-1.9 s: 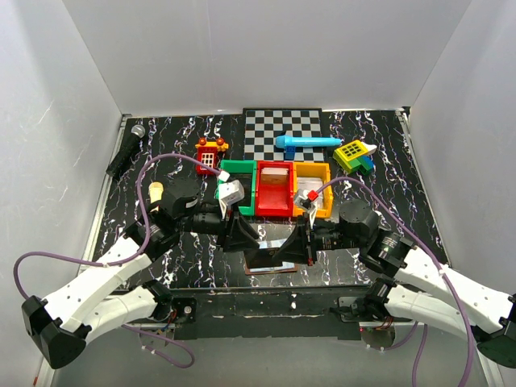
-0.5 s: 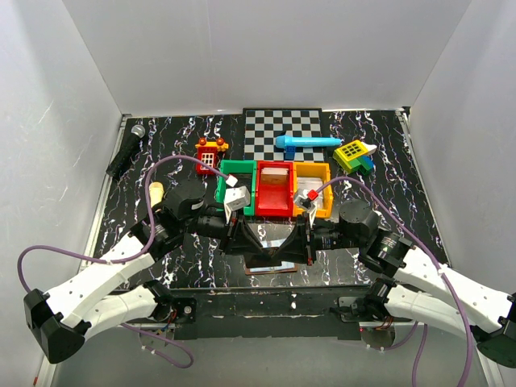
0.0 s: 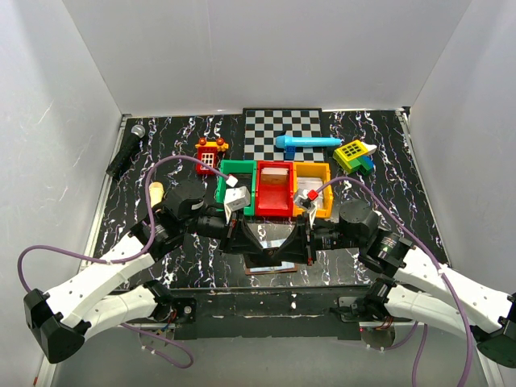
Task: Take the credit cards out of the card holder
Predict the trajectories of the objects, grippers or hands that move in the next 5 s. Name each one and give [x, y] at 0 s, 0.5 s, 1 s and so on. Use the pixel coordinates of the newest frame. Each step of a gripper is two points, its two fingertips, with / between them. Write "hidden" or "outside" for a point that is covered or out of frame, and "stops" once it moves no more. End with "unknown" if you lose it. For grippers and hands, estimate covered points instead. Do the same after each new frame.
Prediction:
black credit card: [263, 257] [256, 242] [250, 227] [237, 204] [237, 187] [237, 190] stops
robot's left gripper: [262, 251]/[262, 251] [262, 245]/[262, 245] [249, 220]/[249, 220] [236, 200]/[236, 200] [236, 186]/[236, 186] [238, 192]/[238, 192] [238, 192]/[238, 192] [237, 197]/[237, 197] [240, 198]/[240, 198] [241, 195]/[241, 195] [241, 192]/[241, 192]
robot's right gripper: [272, 257]/[272, 257] [277, 264]/[282, 244] [293, 255]/[304, 237] [294, 251]/[308, 236] [298, 258]/[311, 241] [296, 259]/[309, 243] [295, 260]/[308, 243] stops

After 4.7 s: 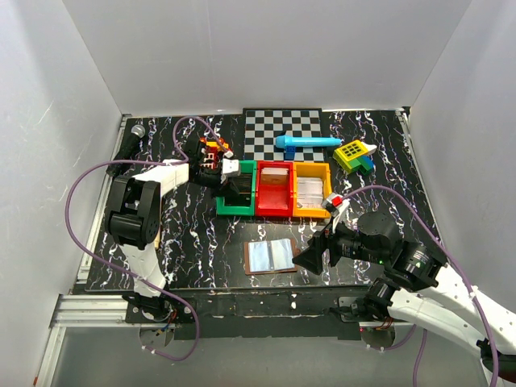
robot's left gripper: [240, 194]/[240, 194] [241, 191]/[241, 191] [241, 187]/[241, 188] [241, 186]/[241, 187] [239, 184]/[240, 188] [240, 157]/[241, 158] [241, 207]/[259, 220] [234, 237]/[249, 237] [236, 249]/[253, 245] [235, 244]/[255, 238] [258, 253]/[269, 253]
robot's right gripper: [292, 259]/[307, 243] [292, 259]/[307, 243] [291, 259]/[306, 242] [291, 259]/[306, 243] [290, 259]/[305, 243] [290, 250]/[310, 237] [294, 253]/[317, 247] [292, 254]/[310, 250] [303, 251]/[303, 251] [292, 248]/[292, 248] [293, 256]/[293, 256]

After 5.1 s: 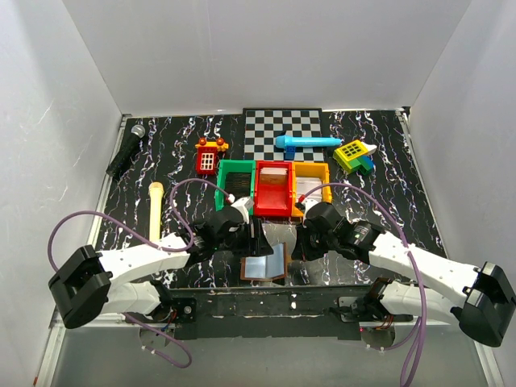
robot's left gripper: [262, 252]/[273, 252] [266, 256]/[280, 259] [265, 260]/[280, 263] [268, 259]/[283, 262] [269, 259]/[284, 263] [271, 260]/[281, 262] [265, 257]/[278, 259] [257, 255]/[272, 257] [250, 248]/[266, 250] [259, 259]/[267, 261] [255, 256]/[264, 257]
robot's right gripper: [294, 256]/[294, 256] [294, 256]/[294, 256] [293, 256]/[294, 256] [293, 257]/[293, 257] [293, 257]/[293, 257] [293, 257]/[293, 256] [293, 256]/[293, 256] [293, 256]/[293, 256] [294, 257]/[294, 257] [297, 257]/[302, 256] [292, 243]/[297, 241]

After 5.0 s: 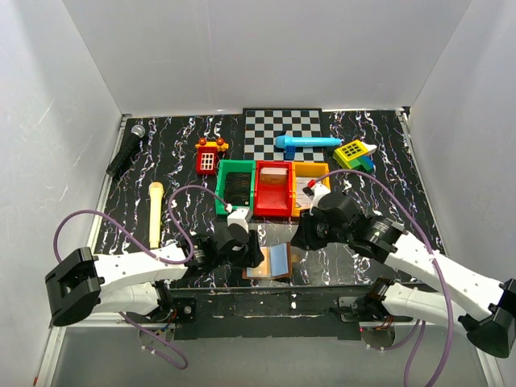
brown card holder: [268, 262] [268, 262] [269, 263] [272, 262] [273, 261] [275, 261] stops
gold credit card: [260, 261] [259, 261] [259, 261] [261, 260] [264, 260] [266, 259] stops
robot's left gripper: [255, 256]/[264, 257] [252, 263]/[255, 263] [252, 264]/[254, 264] [254, 264]/[256, 264] [255, 263]/[257, 263] stops
robot's right gripper: [290, 242]/[293, 241] [270, 258]/[271, 258] [268, 263]/[275, 263] [266, 261]/[273, 261] [266, 259]/[273, 260] [269, 259]/[275, 260] [270, 258]/[277, 260] [272, 259]/[276, 259] [273, 259]/[277, 259] stops

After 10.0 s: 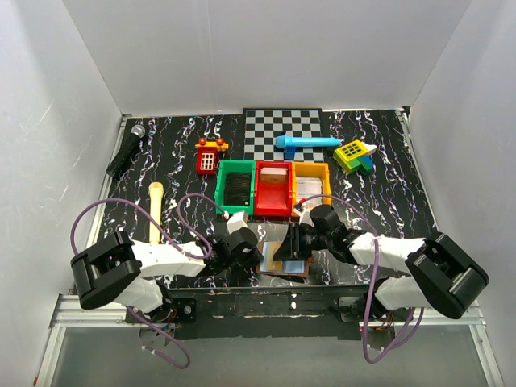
brown card holder: [283, 259] [286, 258] [287, 258] [288, 257] [288, 257] [288, 256] [288, 256] [288, 256] [282, 259] [259, 260] [257, 260]
gold credit card: [275, 256] [278, 255] [280, 255] [282, 254] [283, 254] [285, 254] [286, 254] [291, 255] [294, 240] [297, 234] [288, 251]
robot's left gripper: [263, 260]/[263, 260] [265, 259]/[265, 259] [265, 259]/[265, 259] [265, 259]/[265, 259] [265, 259]/[265, 259] [265, 259]/[265, 259] [265, 259]/[265, 259] [265, 259]/[265, 259] [265, 258]/[265, 258] [239, 253]/[259, 250] [260, 244]/[269, 256]
robot's right gripper: [273, 257]/[277, 258] [276, 256]/[280, 257] [278, 255]/[283, 256] [280, 254]/[285, 255] [282, 254]/[286, 255] [285, 253]/[288, 254] [289, 254]/[289, 254] [294, 255]/[294, 255] [299, 246]/[299, 246] [302, 233]/[302, 233] [292, 257]/[292, 257]

